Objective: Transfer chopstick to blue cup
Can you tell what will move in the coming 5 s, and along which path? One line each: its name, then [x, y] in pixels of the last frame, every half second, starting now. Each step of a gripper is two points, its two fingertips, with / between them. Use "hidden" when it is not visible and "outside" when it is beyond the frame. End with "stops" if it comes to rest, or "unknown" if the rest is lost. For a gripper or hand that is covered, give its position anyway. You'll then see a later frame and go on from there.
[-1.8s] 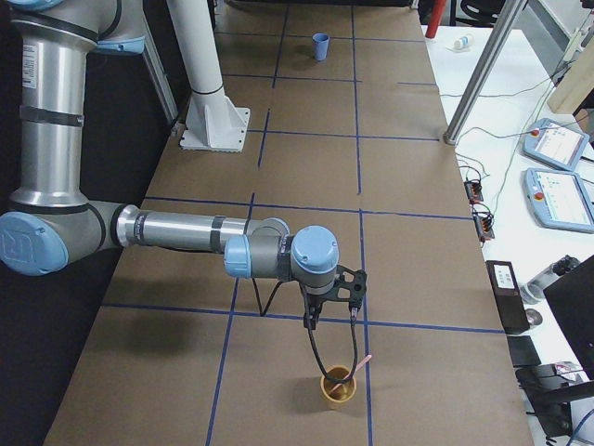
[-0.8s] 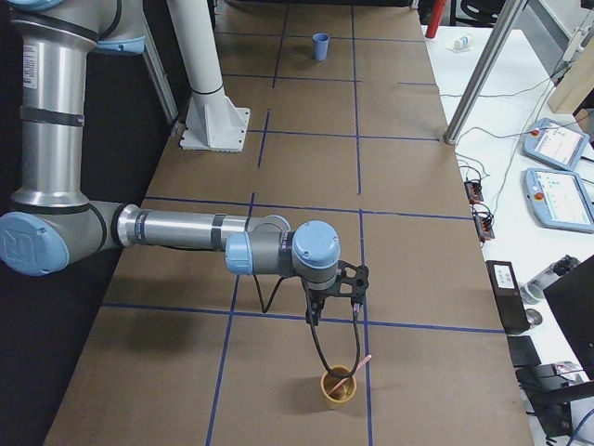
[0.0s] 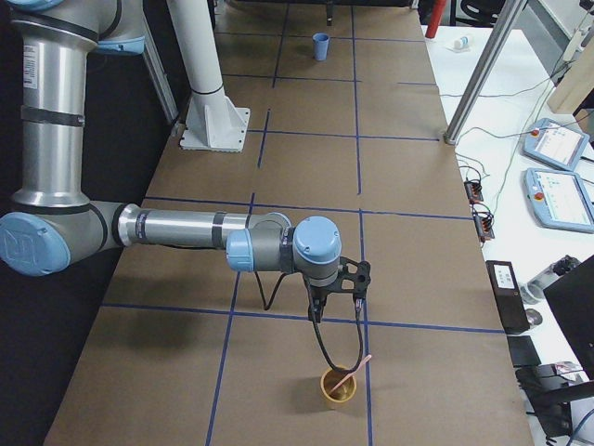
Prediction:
blue cup: [320, 46] [320, 46] [320, 46] [322, 46] [324, 45] [335, 41] [333, 75] [330, 109] [329, 120] stops
robot's left gripper: [327, 26]/[327, 31] [323, 35]/[323, 41] [322, 39]/[321, 46] [321, 43]/[320, 48] [322, 45]/[322, 45] [332, 40]/[332, 40] [327, 79]/[327, 80] [328, 113]/[328, 113] [326, 118]/[326, 119] [326, 111]/[328, 120] [329, 86]/[332, 96]

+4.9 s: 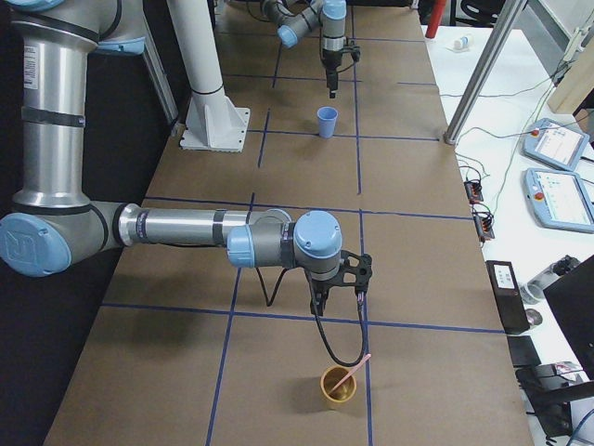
pink chopstick: [350, 374] [350, 374] [350, 374] [350, 374] [350, 374] [350, 374] [350, 374] [352, 375] [354, 376] [356, 374] [351, 328]
robot's left gripper: [328, 94]/[331, 104] [331, 54]/[333, 63] [331, 24]/[330, 34] [332, 6]/[329, 18] outside/[322, 11] stops
robot's right gripper: [328, 273]/[321, 306] [330, 298]/[322, 333] [345, 337]/[342, 375] [356, 345]/[356, 384] [363, 352]/[362, 391] [356, 358]/[354, 394] [356, 362]/[355, 388] [362, 370]/[362, 373] [369, 362]/[369, 366] [367, 368]/[367, 372] [361, 323]/[361, 326]

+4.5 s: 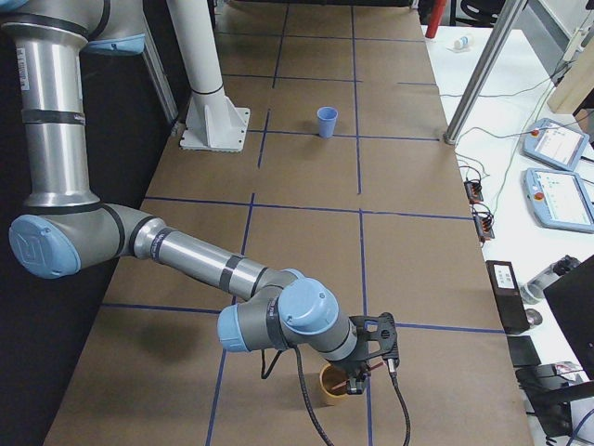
pink chopstick: [356, 376] [351, 331] [371, 250] [387, 174] [375, 135] [363, 96] [353, 86] [344, 89] [336, 94] [338, 112] [338, 112]
robot's left gripper: [325, 0]/[322, 11] [325, 0]/[321, 11] [326, 2]/[323, 13] [331, 2]/[325, 13] outside/[339, 8] [355, 1]/[349, 11] stops
robot's right gripper: [367, 369]/[367, 372] [361, 326]/[361, 330] [392, 240]/[392, 243] [399, 156]/[399, 158] [384, 101]/[384, 103] [369, 78]/[369, 79] [355, 69]/[355, 70] [347, 72]/[347, 73] [338, 82]/[338, 84] [334, 80]/[335, 89] [333, 84]/[333, 98]

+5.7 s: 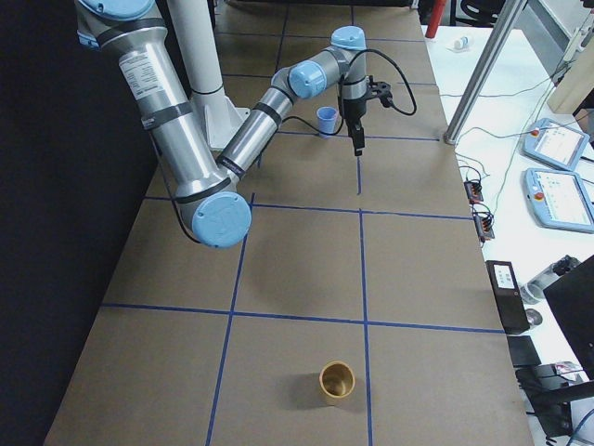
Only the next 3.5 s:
robot's right gripper: [352, 138]/[358, 156] [361, 181]/[370, 205] [355, 251]/[362, 283] [330, 303]/[334, 338] [325, 302]/[324, 337] [327, 298]/[326, 333] [329, 297]/[328, 332] [332, 297]/[331, 332]

